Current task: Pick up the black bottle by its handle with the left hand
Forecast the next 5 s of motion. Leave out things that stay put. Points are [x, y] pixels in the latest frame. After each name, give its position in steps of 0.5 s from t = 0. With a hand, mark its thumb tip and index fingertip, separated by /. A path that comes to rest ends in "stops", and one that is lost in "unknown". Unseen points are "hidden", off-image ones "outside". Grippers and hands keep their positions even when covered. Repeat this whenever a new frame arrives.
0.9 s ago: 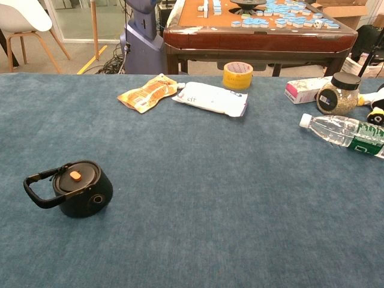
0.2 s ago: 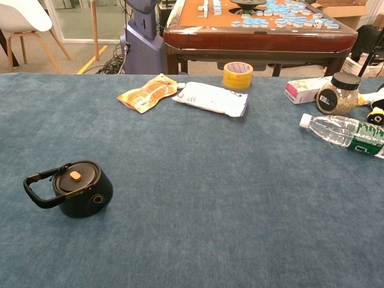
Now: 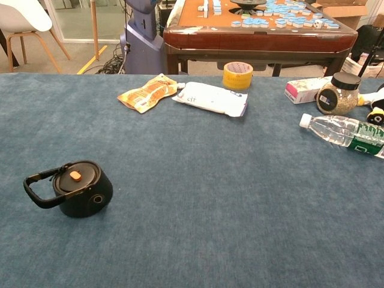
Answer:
black teapot with handle: [78, 188] [78, 188] [78, 188] [78, 188] [78, 188] [78, 188] [78, 188] [78, 188] [75, 192] [73, 200] [70, 205]
left robot hand: outside [0, 198]/[32, 136] [29, 203]/[61, 142] [30, 205]/[44, 168] [31, 207]/[37, 181] [37, 218]/[44, 192] [40, 223]/[46, 199] [42, 231]/[43, 210] [45, 240]/[36, 220] [59, 237]/[27, 214] [75, 215]/[19, 188]

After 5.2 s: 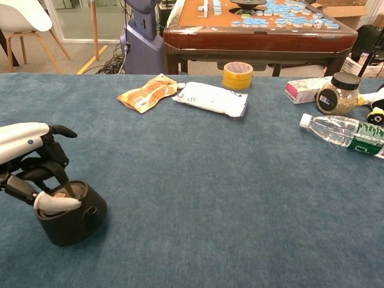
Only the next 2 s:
black teapot with handle: [68, 206] [58, 185] [54, 172] [47, 166] [46, 167]
left robot hand: [81, 204]/[16, 176] [75, 160]/[9, 152] [66, 152]/[3, 141] [61, 152]/[0, 139] [60, 152]/[0, 139]

